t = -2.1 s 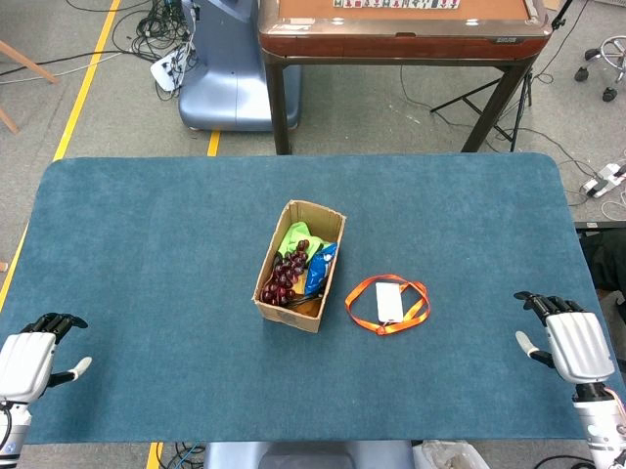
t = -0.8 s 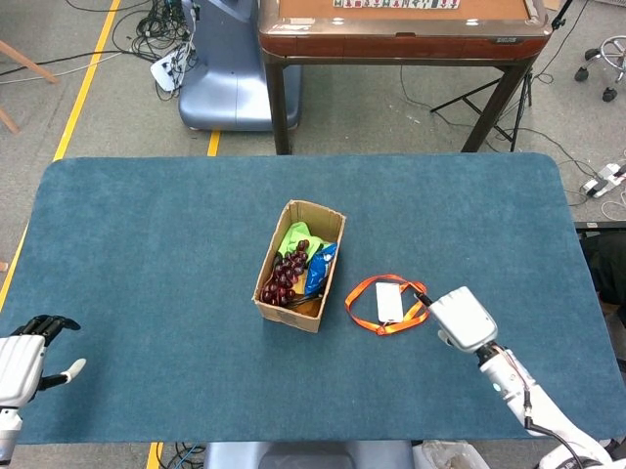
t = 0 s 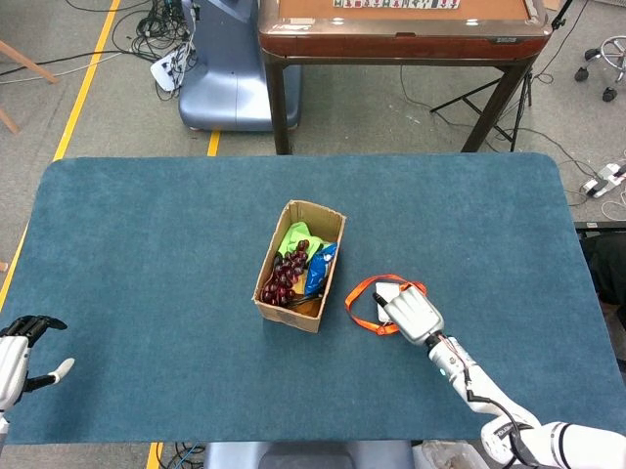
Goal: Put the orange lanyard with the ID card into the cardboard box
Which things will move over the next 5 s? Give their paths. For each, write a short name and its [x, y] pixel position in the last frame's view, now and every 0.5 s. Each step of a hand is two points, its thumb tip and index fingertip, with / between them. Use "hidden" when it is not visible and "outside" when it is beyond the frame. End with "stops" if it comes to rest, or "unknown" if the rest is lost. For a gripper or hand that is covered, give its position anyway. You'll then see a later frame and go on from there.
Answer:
orange lanyard with ID card: [388, 304] [388, 304] [388, 304] [388, 303] [387, 300] [385, 295] [384, 290] [383, 289] [384, 297] [377, 308] [356, 326]
right robot hand: [385, 321]/[374, 294] [380, 319]/[368, 297] [379, 318]/[367, 298] [379, 316]/[368, 297] [378, 314]/[369, 296] [379, 310]/[370, 294] [382, 308]/[377, 294] [385, 306]/[382, 293] [385, 306]/[380, 291] [377, 308]/[371, 294] [354, 325]/[347, 312]

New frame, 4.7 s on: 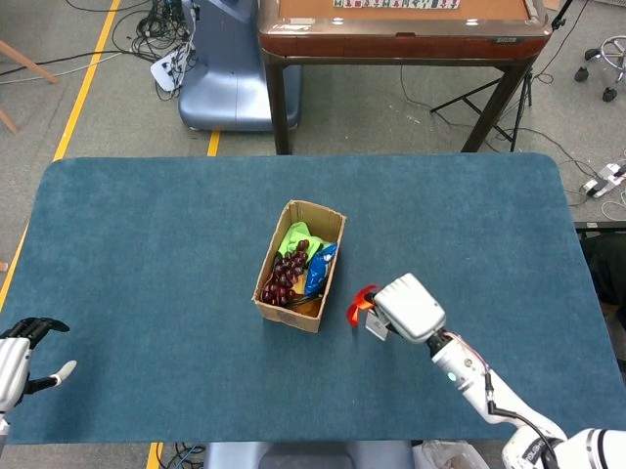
orange lanyard with ID card: [373, 312] [348, 334] [320, 351] [296, 353] [291, 328] [298, 292] [300, 281] [300, 276] stops
right robot hand: [373, 310]/[367, 296] [345, 333]/[337, 320] [316, 354]/[307, 341] [293, 355]/[282, 342] [289, 330]/[276, 316] [300, 283]/[289, 269] [300, 269]/[289, 254] [302, 257]/[291, 242] [302, 250]/[294, 233] [312, 265]/[289, 201] [364, 288]/[346, 247]

